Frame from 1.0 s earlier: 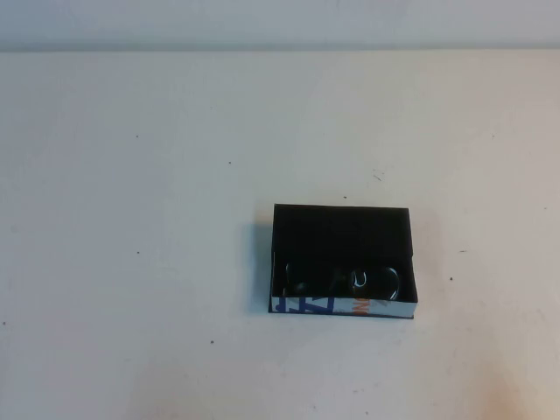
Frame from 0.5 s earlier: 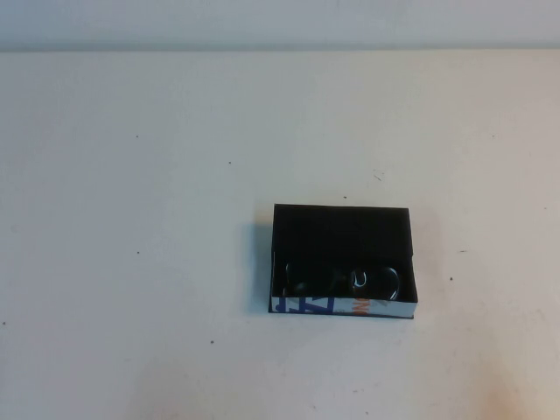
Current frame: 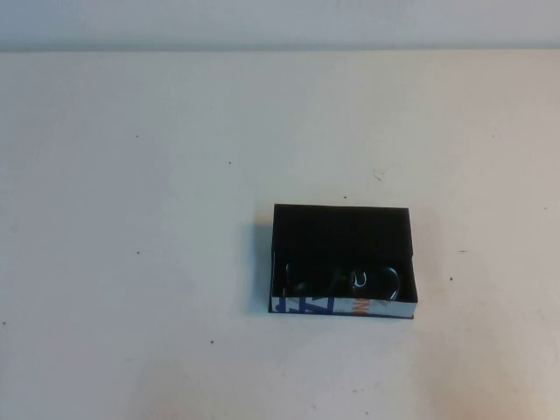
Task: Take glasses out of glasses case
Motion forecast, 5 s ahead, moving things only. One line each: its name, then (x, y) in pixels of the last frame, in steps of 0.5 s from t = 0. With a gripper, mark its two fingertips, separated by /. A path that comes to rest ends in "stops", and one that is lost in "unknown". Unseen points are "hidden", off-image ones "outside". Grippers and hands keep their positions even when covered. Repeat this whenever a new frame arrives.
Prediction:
black-framed glasses: (342, 283) (342, 283) (342, 283) (342, 283) (344, 291) (345, 294) (345, 293) (344, 266) (392, 235) (489, 244) (536, 312)
robot's right gripper: outside outside outside (505, 241)/(505, 241) (387, 271)/(387, 271) (351, 281)/(353, 258) (347, 288)/(349, 268) (343, 279)/(344, 273) (356, 213)/(359, 210) (503, 226)/(508, 225) (545, 300)/(550, 301)

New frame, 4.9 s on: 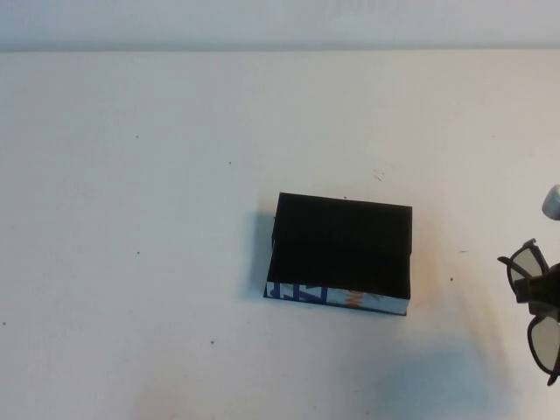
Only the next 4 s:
black-framed glasses: (538, 311) (526, 316) (518, 314) (512, 312) stops
robot's right gripper: (549, 305)/(555, 305) (529, 308)/(534, 308) (510, 289)/(534, 291) outside outside outside outside outside outside

